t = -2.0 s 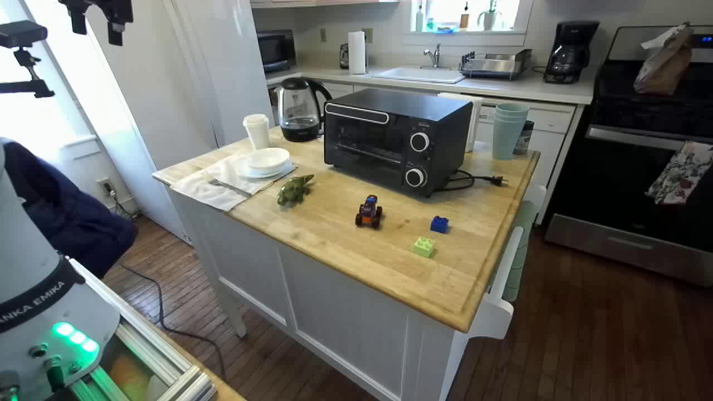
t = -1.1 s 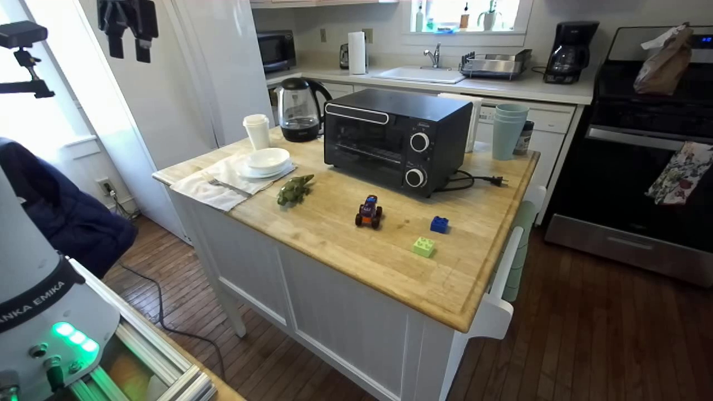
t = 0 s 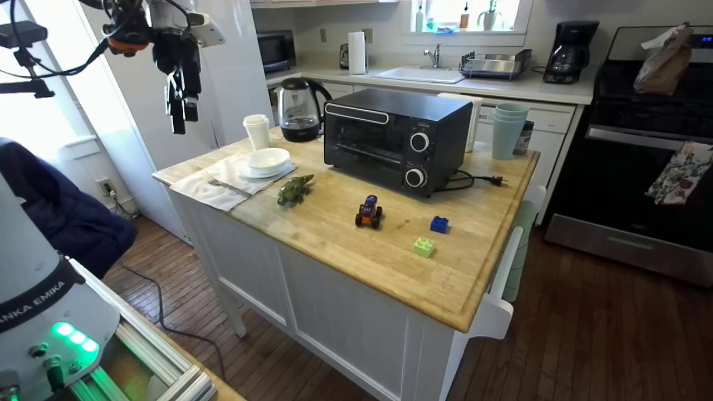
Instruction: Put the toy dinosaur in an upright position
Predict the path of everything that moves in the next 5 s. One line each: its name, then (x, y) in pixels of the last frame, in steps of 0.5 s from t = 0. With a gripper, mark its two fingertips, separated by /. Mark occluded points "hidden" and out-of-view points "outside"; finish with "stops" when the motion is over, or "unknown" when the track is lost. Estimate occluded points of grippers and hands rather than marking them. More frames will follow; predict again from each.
gripper: (193, 120)/(183, 133) (209, 128)/(196, 144) (252, 136)/(233, 153) (257, 140)/(237, 155) (264, 154)/(243, 169) (272, 173)/(252, 185) (282, 177)/(263, 187) (290, 174)/(271, 185) (294, 177)/(274, 189) (295, 182)/(275, 194) (297, 182)/(278, 194)

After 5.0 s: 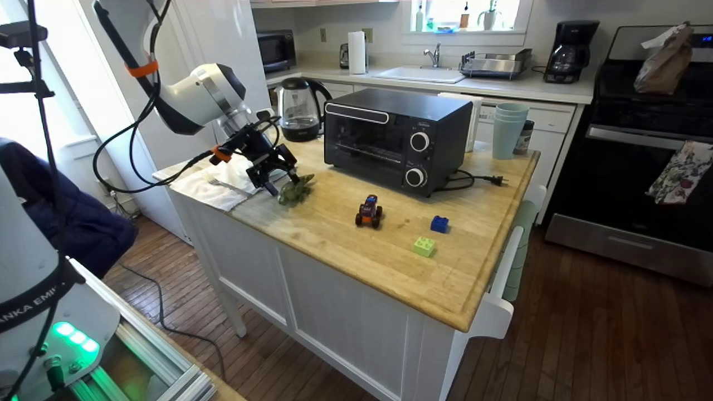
gripper: (297, 182)/(278, 194) (300, 183)/(284, 194) (302, 184)/(289, 193) (303, 184)/(290, 192) (306, 183)/(293, 190) (309, 182)/(295, 186) (309, 181)/(293, 183) (305, 181)/(288, 180) (302, 183)/(285, 179) (300, 185)/(284, 180) (295, 187)/(279, 179)

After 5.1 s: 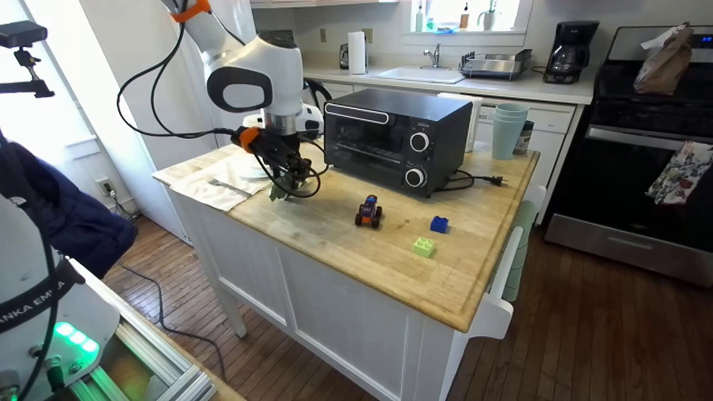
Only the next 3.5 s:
gripper: (295, 187)/(278, 180) (294, 196)/(278, 187) (295, 203)/(277, 193) (298, 195)/(272, 184) (300, 187)/(276, 180) (293, 171)/(270, 165) (285, 155)/(263, 151) (280, 147)/(258, 144)

